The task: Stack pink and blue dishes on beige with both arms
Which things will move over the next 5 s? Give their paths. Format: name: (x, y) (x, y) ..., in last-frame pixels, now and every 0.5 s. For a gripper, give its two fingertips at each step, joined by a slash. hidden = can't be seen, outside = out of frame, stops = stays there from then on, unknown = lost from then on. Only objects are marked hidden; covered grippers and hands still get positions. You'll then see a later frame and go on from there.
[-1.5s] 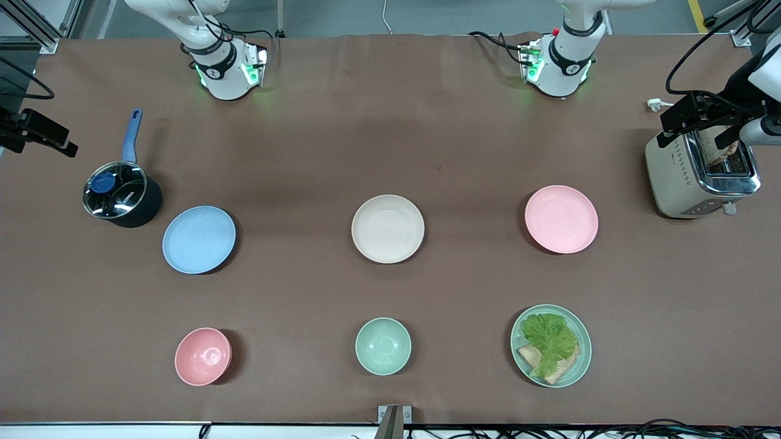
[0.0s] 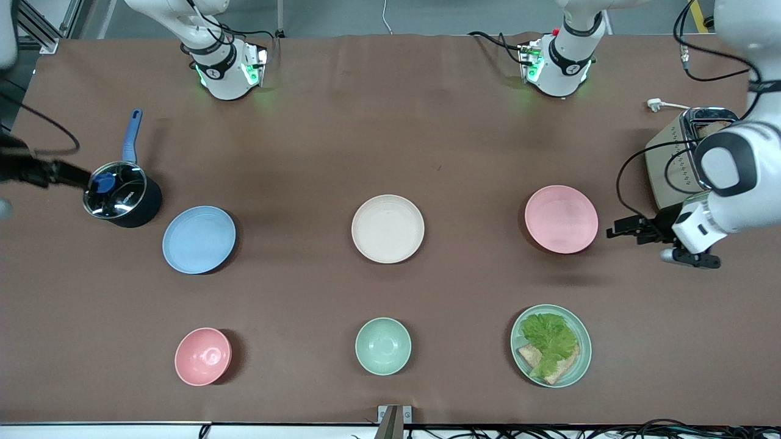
pink plate: (561, 220) (561, 220) (555, 218) (513, 205) (473, 200) (435, 213) (398, 225) (390, 228) stops
blue plate: (199, 239) (199, 239) (199, 239) (199, 239) (198, 238) (196, 236) (194, 233) (249, 221) (317, 211) (358, 211) (380, 218)
robot's left gripper: (609, 235)/(637, 241) (584, 236)/(606, 242) (584, 231)/(589, 233) (588, 223)/(590, 224) (492, 211)/(494, 212) (447, 224)/(449, 225) (423, 230)/(425, 230) (408, 230)/(424, 232) (461, 215)/(500, 216) (575, 203)/(623, 202) (648, 138)/(703, 135)
robot's right gripper: (50, 184)/(95, 188) (95, 234)/(131, 234) (137, 248)/(164, 244) (161, 242)/(180, 239) (174, 240)/(177, 240) (156, 237)/(158, 237) (150, 231)/(152, 231) (212, 218)/(213, 218) (277, 204)/(279, 205) (349, 206)/(351, 207) (361, 214)/(363, 214)

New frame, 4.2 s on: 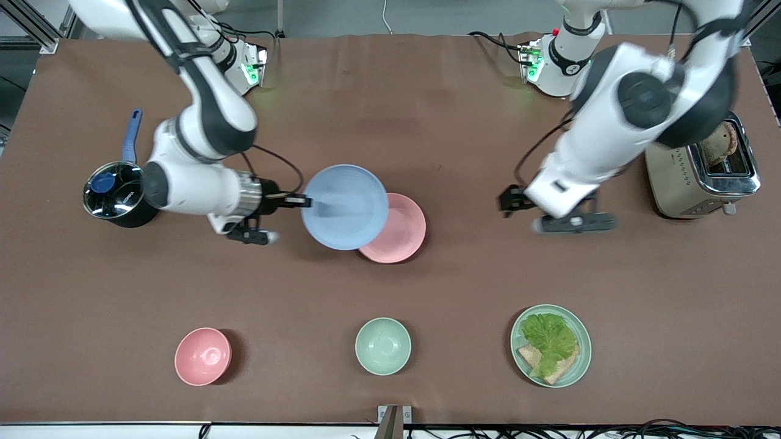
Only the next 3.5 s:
blue plate: (345, 207) (367, 214) (389, 220) stops
robot's left gripper: (508, 213)/(551, 212) (609, 179)/(660, 177) (665, 135)/(721, 131) (674, 140)/(730, 135) stops
robot's right gripper: (309, 203)/(311, 203) (359, 211)/(361, 211) (360, 214)/(361, 214) (352, 215)/(358, 216) (315, 223)/(340, 227) (168, 210)/(206, 217) (20, 155)/(67, 167) (11, 156)/(59, 168)

